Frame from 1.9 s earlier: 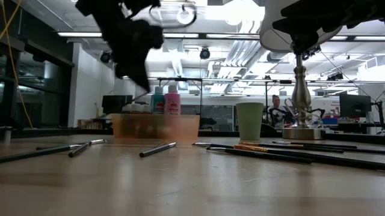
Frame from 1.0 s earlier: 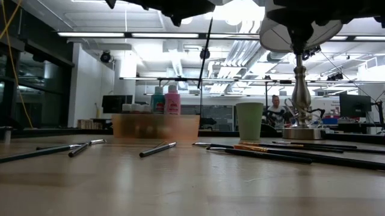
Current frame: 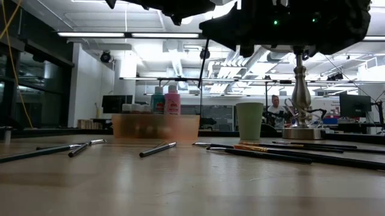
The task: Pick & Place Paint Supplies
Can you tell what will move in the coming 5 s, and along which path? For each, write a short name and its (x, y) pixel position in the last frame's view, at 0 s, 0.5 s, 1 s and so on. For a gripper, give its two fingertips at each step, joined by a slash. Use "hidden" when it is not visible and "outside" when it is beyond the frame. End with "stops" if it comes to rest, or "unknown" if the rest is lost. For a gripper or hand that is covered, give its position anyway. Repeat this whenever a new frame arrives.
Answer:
thin black paintbrush: (206, 51) (204, 52) (208, 53) (229, 59) (247, 76) (250, 92) (247, 112) stops
robot's left gripper: (214, 7)/(214, 7) (213, 9)/(213, 9) (212, 14)/(212, 13) (186, 20)/(187, 15) (173, 39)/(174, 35) (169, 43)/(170, 38) (159, 45)/(160, 40) (155, 50)/(156, 45) (121, 78)/(127, 74) (108, 107)/(120, 104) (92, 121)/(105, 122)
robot's right gripper: (200, 26)/(203, 32) (202, 25)/(203, 27) (203, 30)/(203, 30) (230, 42)/(230, 43) (243, 66)/(243, 66) (242, 78)/(246, 79) (239, 67)/(250, 70) (251, 54)/(257, 60) (266, 23)/(262, 35) (265, 26)/(261, 38) (265, 26)/(261, 38)

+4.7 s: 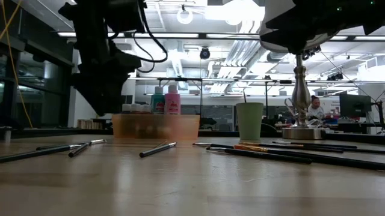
black paintbrush with silver ferrule: (72, 145) (72, 145) (72, 145) (70, 144) (64, 143) (57, 142) (88, 131) (166, 104) (196, 79) (207, 64) (210, 61)
thick black paintbrush: (81, 149) (81, 149) (81, 149) (81, 149) (80, 149) (79, 150) (84, 150) (97, 150) (107, 152) stops
robot's left gripper: (102, 112)/(115, 110) (95, 128)/(109, 128) (97, 136)/(111, 136) (92, 142)/(106, 143) (95, 143)/(99, 143) (98, 144)/(98, 144) (133, 118)/(133, 118) (192, 71)/(192, 71) (208, 45)/(208, 45) (214, 23)/(214, 23) (214, 22)/(214, 22)
robot's right gripper: (265, 26)/(261, 38) (265, 27)/(261, 39) (265, 27)/(261, 39) (265, 27)/(261, 39) (265, 27)/(261, 39) (265, 27)/(261, 39) (265, 27)/(261, 39) (265, 27)/(261, 38) (264, 25)/(261, 41) (234, 38)/(233, 51) (208, 32)/(208, 43)

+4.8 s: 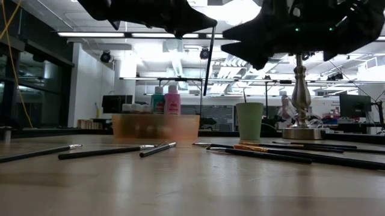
black paintbrush with silver ferrule: (210, 60) (209, 62) (208, 64) (209, 66) (210, 68) (218, 67) (237, 56) (253, 55) (251, 82) (249, 101) (248, 109)
robot's left gripper: (214, 22)/(214, 22) (214, 26)/(214, 26) (214, 26)/(214, 26) (213, 28)/(213, 28) (213, 30)/(213, 30) (211, 29)/(211, 27) (179, 32)/(180, 28) (157, 46)/(158, 42) (151, 55)/(152, 52) stops
robot's right gripper: (222, 35)/(221, 48) (200, 38)/(202, 45) (201, 44)/(201, 45) (202, 47)/(202, 47) (202, 49)/(202, 49) (207, 51)/(207, 52) (232, 38)/(232, 38) (249, 47)/(249, 47) (246, 80)/(246, 80) (243, 88)/(248, 88) (239, 68)/(251, 70)

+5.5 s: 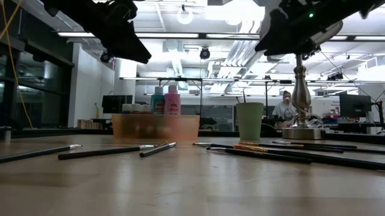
robot's left gripper: (148, 60)/(150, 56) (144, 64)/(148, 60) (134, 74)/(140, 67) (120, 87)/(130, 77) (76, 111)/(93, 103) (64, 125)/(86, 124) (68, 142)/(91, 143) (70, 145)/(84, 146) (66, 146)/(75, 147) (61, 147)/(72, 147) (61, 147)/(71, 148)
robot's right gripper: (256, 50)/(265, 54) (269, 39)/(268, 49) (277, 21)/(273, 35) (277, 23)/(273, 36) (277, 23)/(273, 36) (277, 25)/(273, 37) stops

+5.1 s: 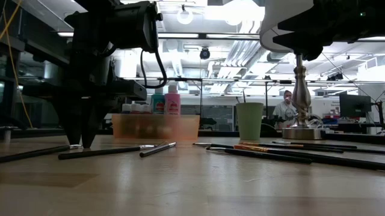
black paintbrush with silver ferrule: (38, 153) (41, 151) (43, 150) (45, 148) (107, 121) (169, 95) (211, 73) (224, 60) (229, 55) stops
robot's left gripper: (61, 147)/(71, 148) (64, 147)/(65, 147) (78, 148)/(78, 148) (95, 140)/(96, 140) (159, 86)/(159, 86) (197, 69)/(197, 69) (225, 42)/(225, 42) (231, 29)/(231, 29) (231, 29)/(231, 29) stops
robot's right gripper: (277, 27)/(273, 39) (277, 27)/(273, 39) (277, 27)/(273, 39) (277, 27)/(273, 39) (277, 29)/(273, 41) (277, 30)/(273, 42) (277, 31)/(273, 43) (276, 28)/(273, 42) (248, 42)/(251, 51) (223, 40)/(226, 48) (225, 46)/(225, 46)

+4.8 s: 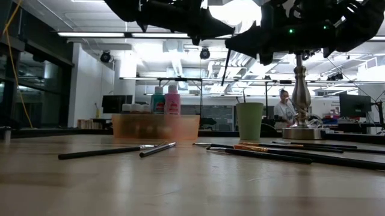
black paintbrush with silver ferrule: (228, 56) (229, 59) (250, 50) (251, 70) (251, 90) (249, 103) (247, 116) stops
robot's left gripper: (231, 32)/(231, 32) (230, 33)/(231, 32) (206, 32)/(209, 28) (192, 41)/(195, 37) (177, 38)/(179, 33) (175, 40)/(177, 34) (175, 40)/(177, 35) (175, 41)/(177, 35) (168, 63)/(172, 54) (156, 81)/(165, 73) (138, 107)/(152, 101)
robot's right gripper: (225, 43)/(226, 45) (226, 48)/(226, 49) (247, 42)/(248, 43) (255, 59)/(256, 59) (249, 83)/(250, 84) (247, 86)/(252, 87) (243, 83)/(253, 86) (254, 68)/(258, 75) (284, 47)/(279, 58) (290, 35)/(286, 51) (290, 35)/(286, 51)

